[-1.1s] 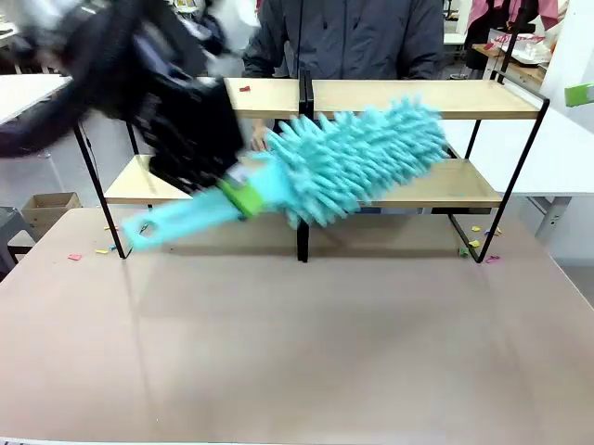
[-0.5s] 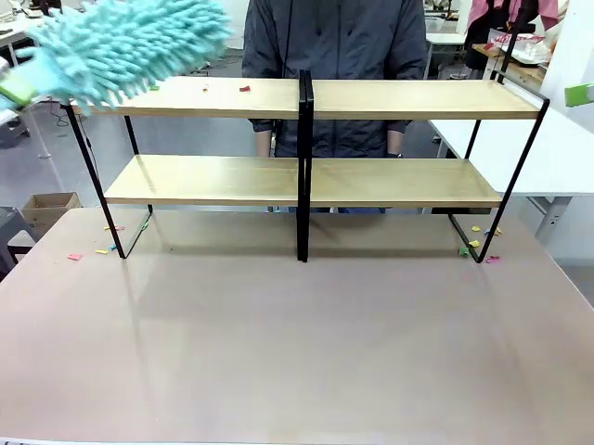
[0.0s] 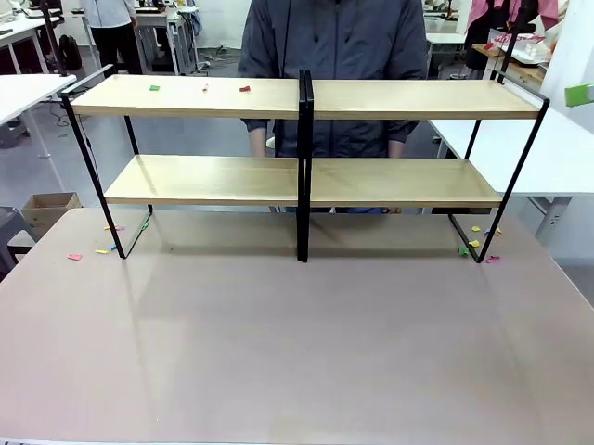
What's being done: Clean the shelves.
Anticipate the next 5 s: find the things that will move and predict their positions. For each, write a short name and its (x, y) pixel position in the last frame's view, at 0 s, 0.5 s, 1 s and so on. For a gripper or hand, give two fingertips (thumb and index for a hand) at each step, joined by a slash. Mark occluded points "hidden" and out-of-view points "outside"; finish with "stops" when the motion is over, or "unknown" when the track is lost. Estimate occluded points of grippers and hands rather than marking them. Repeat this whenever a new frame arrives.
turquoise microfiber duster with flat handle: hidden hidden hidden hidden hidden hidden hidden hidden (85, 210) (121, 304) (142, 324)
blue fluffy duster: hidden hidden (278, 52) (227, 53) (144, 54) (177, 53) (210, 52) (249, 106) (278, 188) hidden (279, 193)
green paper scrap: (154, 88) (154, 88) (154, 88) hidden hidden hidden hidden (91, 251) stops
red paper scrap: (245, 89) (245, 89) (245, 89) hidden hidden hidden hidden (83, 239) stops
tiny pink-red paper scrap: (205, 88) (205, 88) (205, 88) hidden hidden hidden hidden (68, 223) (68, 223) (68, 223) hidden
hand on the left: (275, 195)/(274, 210) (275, 120)/(270, 130) (276, 46)/(265, 51) (242, 21)/(235, 28) (186, 29)/(187, 43) (191, 35)/(190, 48) (196, 41)/(193, 53) (228, 99)/(223, 112) (272, 187)/(268, 200) (275, 196)/(271, 209) (273, 187)/(269, 201)
robot's left gripper: outside outside outside outside outside outside outside outside outside (13, 348)/(15, 347) (20, 357)/(22, 356)
robot's right gripper: outside/(562, 99) outside/(562, 99) outside/(562, 99) outside/(562, 99) outside/(562, 99) outside/(562, 99) outside/(563, 102) (573, 157)/(543, 157) (549, 230)/(530, 195) (550, 233)/(529, 200) (552, 234)/(532, 201)

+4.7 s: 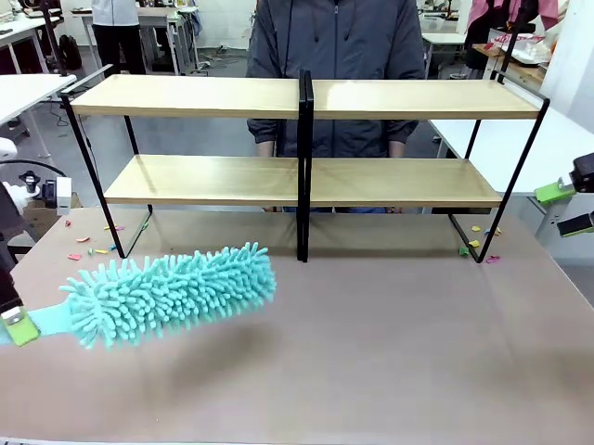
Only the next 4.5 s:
turquoise microfiber duster with flat handle: (130, 305) (150, 337) (163, 318) (176, 298) (184, 311) (191, 324) stops
blue fluffy duster: hidden (279, 193) (285, 193) (291, 193) (293, 193) (295, 193) (295, 193) (299, 194) stops
hand on the left: (275, 196)/(271, 210) (272, 182)/(268, 195) (280, 179)/(276, 192) (288, 176)/(284, 189) (291, 177)/(287, 190) (294, 177)/(291, 190) stops
hand on the right: (387, 198)/(391, 212) outside outside outside outside outside outside outside outside (389, 176)/(388, 190)
robot's left gripper: (25, 342)/(26, 342) (49, 359)/(52, 356) (101, 324)/(102, 322) (107, 322)/(108, 320) (107, 317)/(107, 306) (103, 246)/(85, 246) (53, 189)/(72, 223) (62, 194)/(76, 226) stops
robot's right gripper: (551, 234)/(531, 200) (553, 234)/(532, 201) (553, 233)/(532, 200) (547, 253)/(527, 218) (551, 256)/(529, 221) (552, 253)/(532, 217) (583, 213)/outside (580, 218)/(591, 151) stops

